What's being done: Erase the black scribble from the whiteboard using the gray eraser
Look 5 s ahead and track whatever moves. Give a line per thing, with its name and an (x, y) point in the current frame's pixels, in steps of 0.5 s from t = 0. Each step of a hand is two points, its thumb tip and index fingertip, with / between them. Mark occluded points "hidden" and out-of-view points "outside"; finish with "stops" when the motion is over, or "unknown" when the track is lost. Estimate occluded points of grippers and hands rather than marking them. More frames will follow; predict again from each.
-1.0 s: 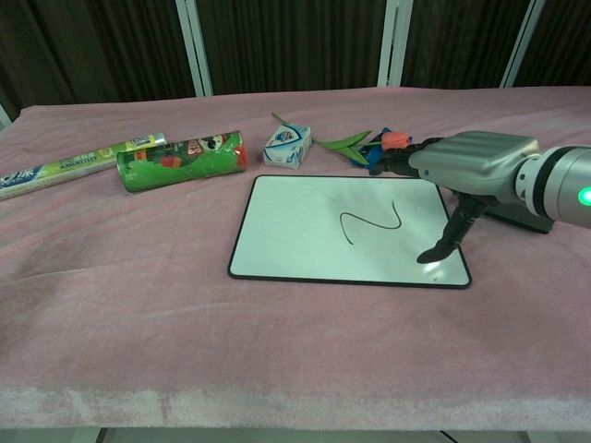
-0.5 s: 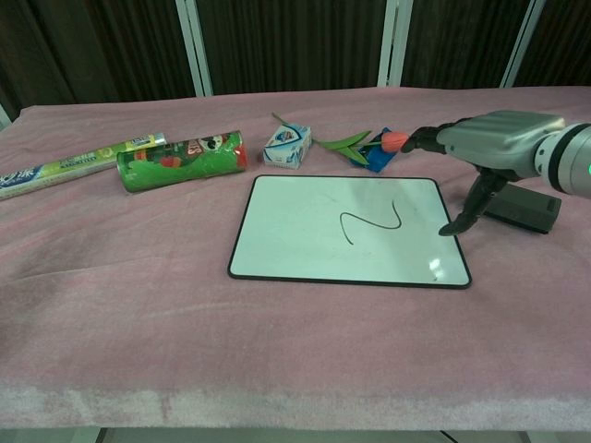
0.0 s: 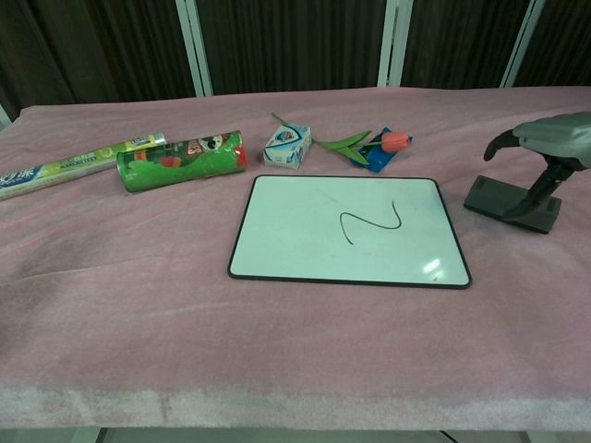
gray eraser: (513, 204) (513, 204) (516, 211) (508, 195) (455, 176) (383, 206) (356, 217) (334, 230) (361, 209) (373, 209) (392, 217)
robot hand: (502, 217)/(486, 159) (506, 223)/(501, 182) (501, 225)/(509, 189) (494, 210)/(502, 173) (443, 193)/(452, 150) (372, 223)/(378, 184) (345, 237)/(349, 196) (326, 252)/(327, 208) (353, 230)/(355, 188) (365, 230)/(366, 188) (385, 239)/(382, 196)

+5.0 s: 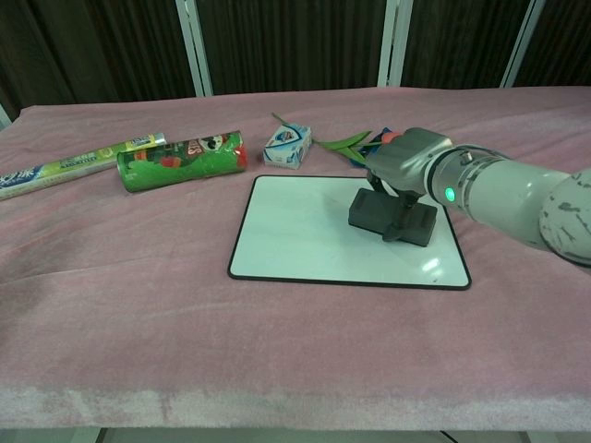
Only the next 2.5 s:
gray eraser: (392, 217) (401, 195) (385, 188) (382, 210) (489, 192) (531, 221)
robot hand: (385, 239)/(382, 196) (392, 214)/(393, 175) (376, 207)/(378, 169) (374, 233)/(372, 189) (478, 213)/(473, 164) (521, 240)/(501, 195)

